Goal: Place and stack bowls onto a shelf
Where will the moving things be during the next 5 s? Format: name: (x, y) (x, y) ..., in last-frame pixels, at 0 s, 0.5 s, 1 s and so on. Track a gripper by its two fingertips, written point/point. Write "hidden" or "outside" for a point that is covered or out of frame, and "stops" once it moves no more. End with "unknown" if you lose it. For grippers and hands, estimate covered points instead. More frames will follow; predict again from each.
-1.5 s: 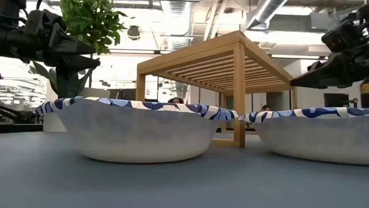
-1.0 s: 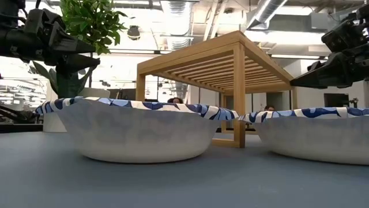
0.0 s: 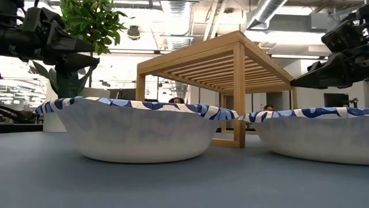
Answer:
left gripper: (95, 49)/(99, 62) (95, 48)/(99, 62) (96, 48)/(100, 63) (97, 49)/(99, 64) (99, 52)/(99, 65) (100, 53)/(99, 66) (100, 51)/(99, 66) (100, 56)/(96, 70) stops
right gripper: (289, 82)/(291, 84) (291, 80)/(290, 85) (293, 78)/(290, 85) (293, 74)/(290, 83) (291, 69)/(289, 79) (295, 59)/(294, 70) (307, 40)/(307, 51) (332, 75)/(340, 79) (332, 86)/(340, 88) (330, 99)/(338, 101) (328, 112)/(337, 113)

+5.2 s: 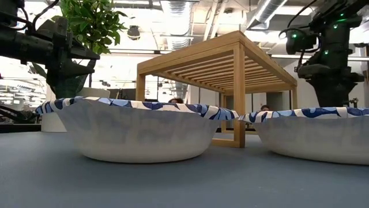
blue-patterned paper bowl: hidden hidden hidden hidden hidden hidden (329, 88) (326, 69) (323, 35) (296, 19) (258, 35)
right gripper: (327, 117)/(337, 118) (332, 126)/(339, 127) (334, 130)/(339, 131) (332, 125)/(336, 126) (333, 117)/(336, 118) (341, 96)/(344, 96) (341, 75)/(344, 75) (337, 57)/(340, 57) outside outside (274, 33)/(276, 35)

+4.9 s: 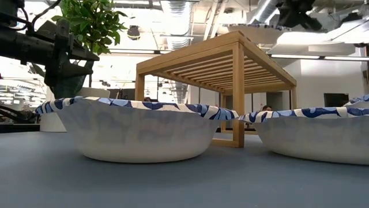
right gripper: (276, 30)/(278, 31) (265, 47)/(267, 48) (255, 61)/(258, 62) (252, 61)/(257, 63) (258, 55)/(267, 59) (276, 40)/(285, 46) (289, 24)/(297, 31) (319, 25)/(326, 35) outside outside outside

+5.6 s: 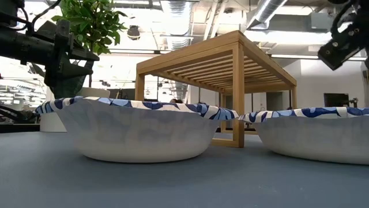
blue-patterned paper bowl: hidden hidden hidden hidden (352, 81) (337, 35) hidden (235, 2) (239, 23) (245, 43) (247, 51)
right gripper: outside outside outside outside outside outside outside outside (259, 32)/(261, 34) (261, 40)/(263, 41) (263, 47)/(265, 47)

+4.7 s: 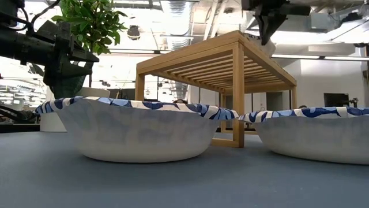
blue-patterned paper bowl: (246, 48) (247, 53) (248, 57) (246, 57) hidden hidden hidden hidden hidden hidden hidden
right gripper: (262, 44)/(265, 45) (263, 48)/(265, 49) (262, 51)/(264, 52) (257, 49)/(261, 50) (255, 44)/(262, 46) (265, 27)/(271, 31) (330, 46)/(334, 49) (331, 62)/(336, 64) (333, 78)/(338, 80) (337, 93)/(342, 95) (351, 105)/(354, 107)

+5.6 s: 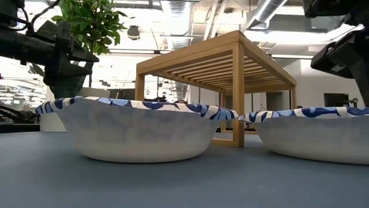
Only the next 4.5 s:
blue-patterned paper bowl: (333, 134) (340, 116) (341, 115) (340, 132) (340, 132) (340, 132) (339, 132) (336, 130) (337, 97) hidden
right gripper: (368, 120)/(368, 122) (368, 136)/(368, 138) (368, 121)/(368, 123) (366, 92)/(368, 95) (361, 103)/(368, 105) (360, 121)/(368, 123) (360, 124)/(368, 125) (359, 121)/(365, 122) (368, 58)/(368, 60) outside

